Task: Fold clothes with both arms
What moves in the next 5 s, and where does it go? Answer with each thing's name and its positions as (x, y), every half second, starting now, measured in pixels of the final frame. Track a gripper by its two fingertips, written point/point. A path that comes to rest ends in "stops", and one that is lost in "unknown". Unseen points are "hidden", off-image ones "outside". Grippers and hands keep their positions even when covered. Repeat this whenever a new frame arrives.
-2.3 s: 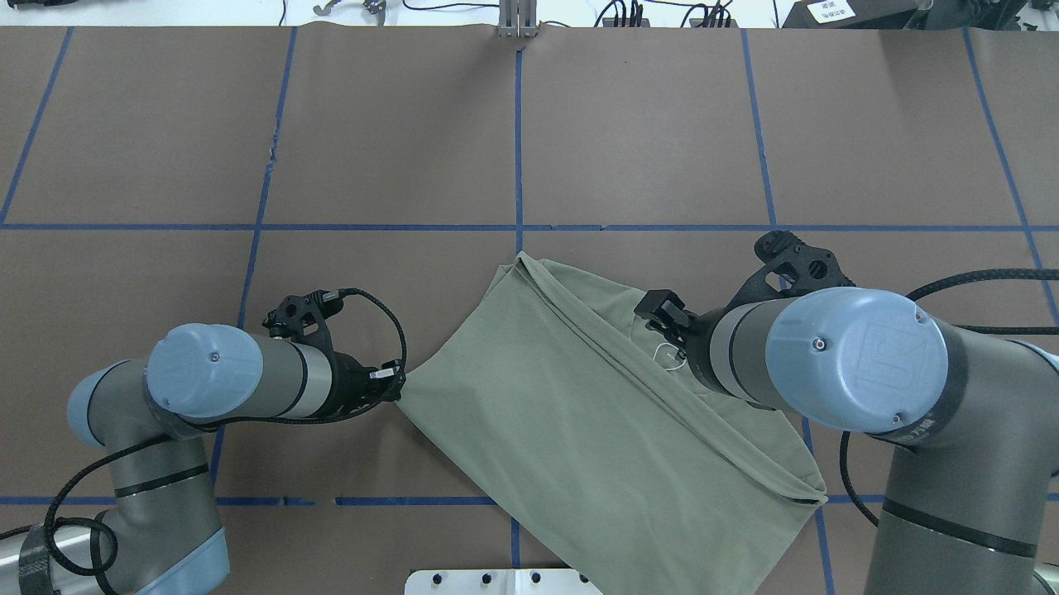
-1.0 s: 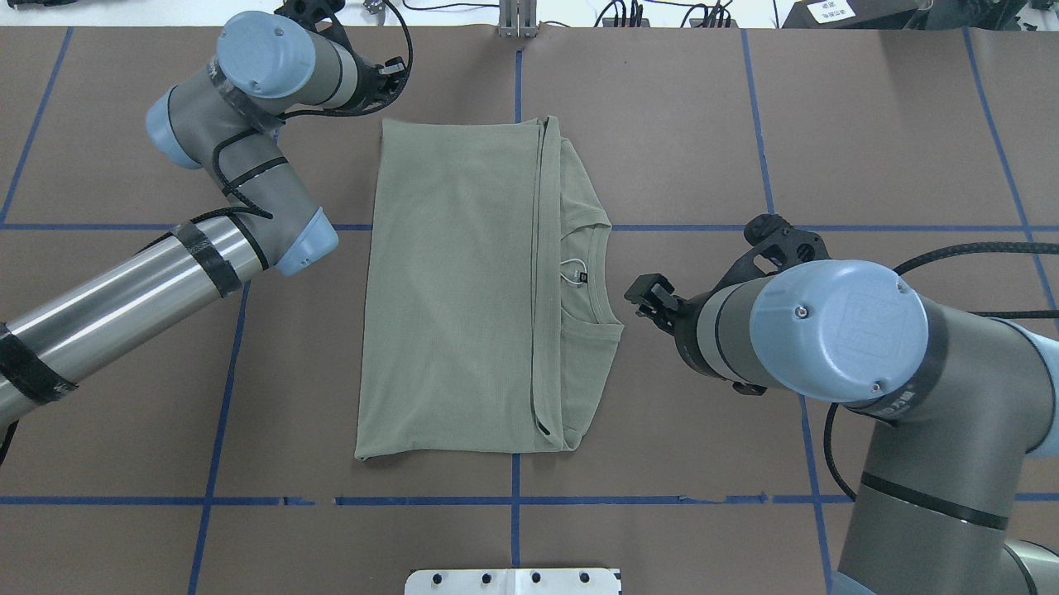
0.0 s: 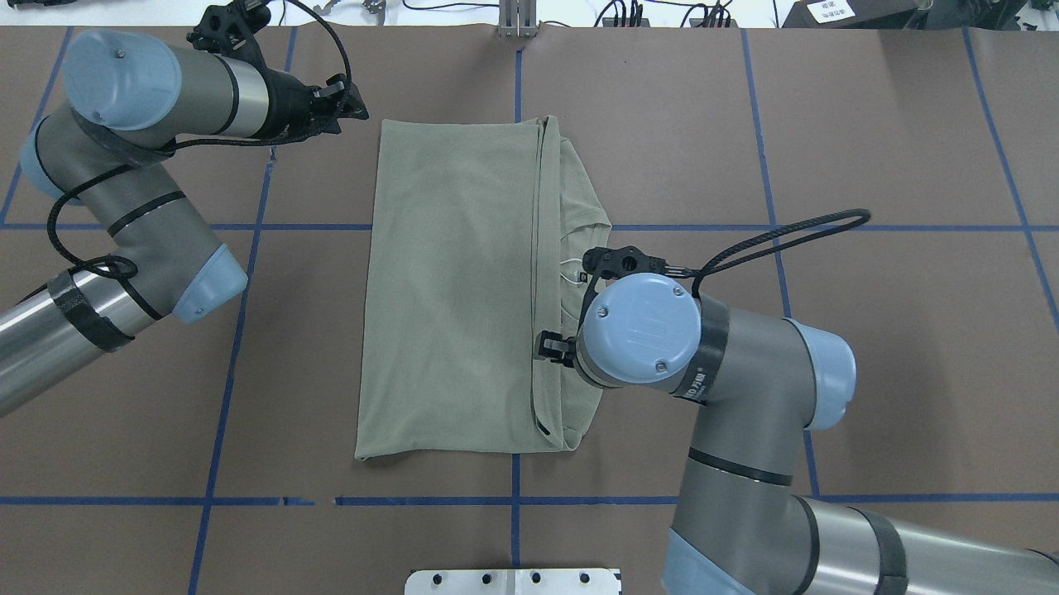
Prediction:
robot's left gripper: (341, 126)/(366, 113) (339, 127)/(364, 114) (334, 129)/(360, 116) (331, 132)/(356, 119) (331, 132)/(357, 119) (331, 130)/(357, 117) (327, 132)/(353, 118) (326, 132)/(352, 118) (324, 133)/(350, 120) (323, 134)/(350, 120) (322, 143)/(348, 129)
robot's right gripper: (561, 357)/(628, 368) (543, 375)/(607, 366) (536, 385)/(597, 371) (532, 402)/(593, 386) (536, 410)/(595, 393) (564, 407)/(623, 389) (635, 410)/(695, 390) (651, 405)/(714, 384) (562, 359)/(623, 339) (539, 313)/(596, 295) (555, 305)/(611, 287)

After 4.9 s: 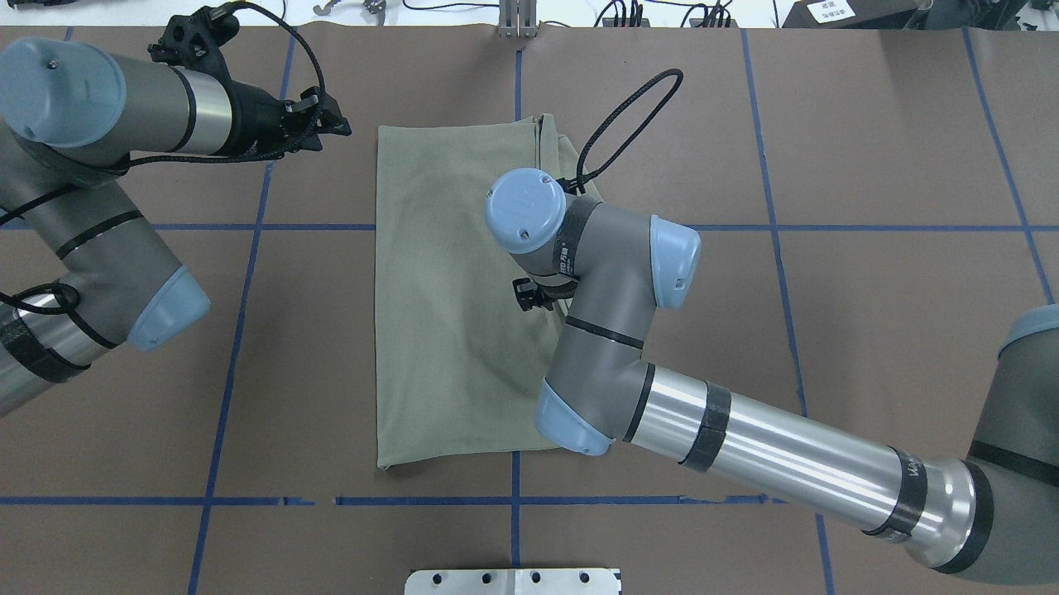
robot's right gripper: (552, 304)/(609, 286) (575, 306)/(630, 287) (636, 293)/(692, 269) (597, 271)/(656, 254) (555, 310)/(616, 325) (564, 364)/(619, 401) (567, 370)/(617, 410) (572, 372)/(618, 410) (573, 376)/(617, 413) (573, 384)/(616, 420) (574, 391)/(615, 425)

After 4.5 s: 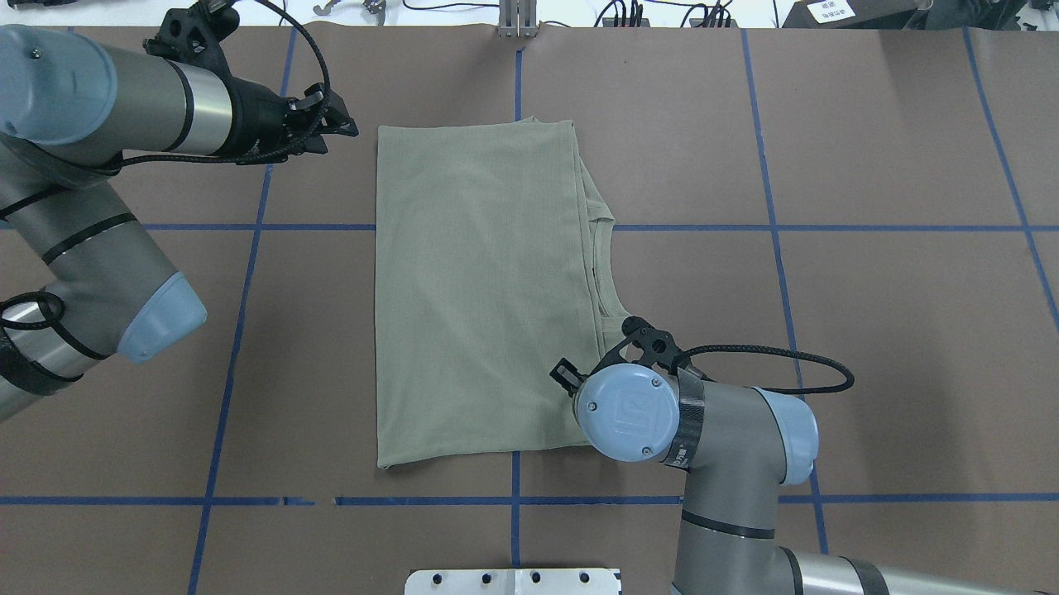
olive green shirt: (491, 291) (491, 291) (491, 291) (491, 291) (492, 292) (496, 301) (500, 310) (505, 319) stops
robot's left gripper: (327, 145)/(355, 129) (326, 145)/(355, 129) (326, 144)/(354, 128) (323, 146)/(351, 130) (322, 146)/(350, 130) (322, 151)/(349, 133) (357, 250)/(382, 229) (366, 433)/(393, 412) (373, 497)/(400, 477) stops
robot's right gripper: (573, 384)/(616, 420) (574, 391)/(615, 425) (583, 401)/(610, 423) (592, 410)/(606, 422) (594, 414)/(598, 417) (591, 412)/(595, 415) (598, 432)/(602, 435) (601, 447)/(605, 449) stops

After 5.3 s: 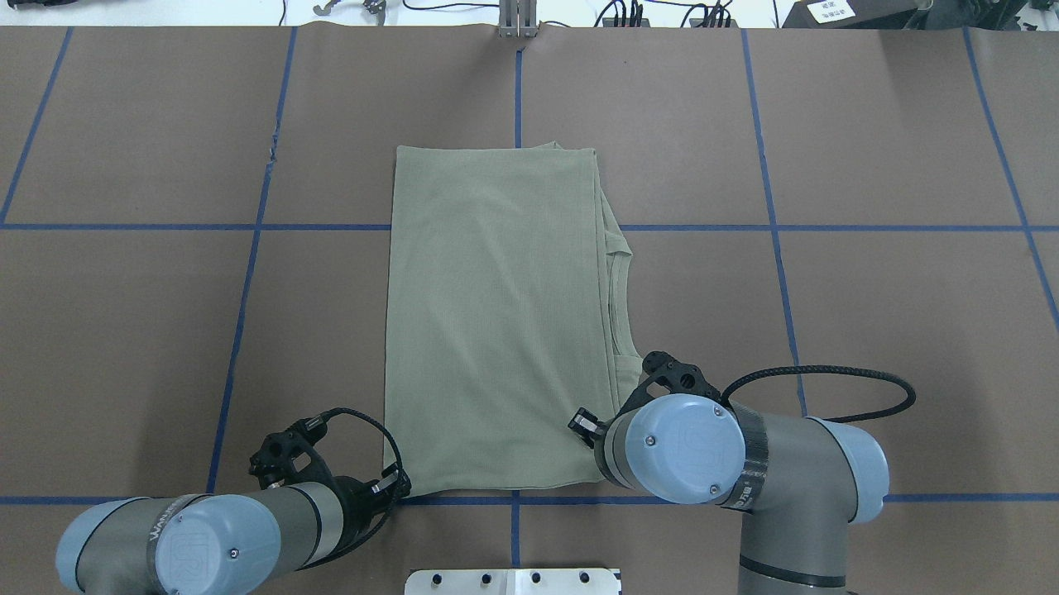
olive green shirt: (505, 319) (506, 321) (513, 333) (524, 355) (525, 306) (523, 286) stops
robot's left gripper: (383, 502)/(405, 486) (397, 487)/(399, 486) (406, 478)/(408, 477) (413, 485)/(415, 483) (437, 372)/(439, 371) (427, 259)/(428, 258) (417, 221)/(418, 219) (402, 184)/(415, 176) (342, 137)/(377, 120) (277, 104)/(315, 95) (91, 52)/(150, 63)
robot's right gripper: (603, 451)/(607, 454) (603, 450)/(607, 453) (607, 463)/(611, 466) (625, 473)/(629, 476) (626, 344)/(630, 347) (606, 252)/(610, 255) (593, 223)/(596, 227) (598, 196)/(611, 209) (648, 131)/(695, 163) (757, 107)/(810, 133) (941, 80)/(998, 97)

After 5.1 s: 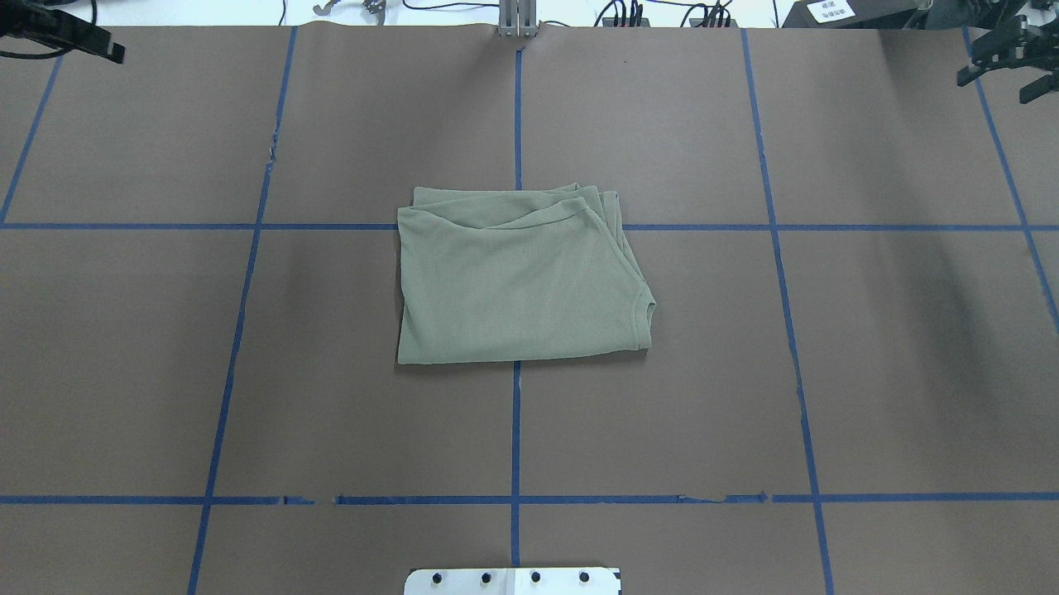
robot's left gripper: (63, 43)/(122, 58) outside outside outside outside outside outside outside outside stops
robot's right gripper: (962, 82)/(1019, 98) outside outside outside outside (1047, 156)/outside (1040, 164)/outside (1035, 164)/outside (1032, 163)/outside (1027, 160)/outside (1025, 157)/outside

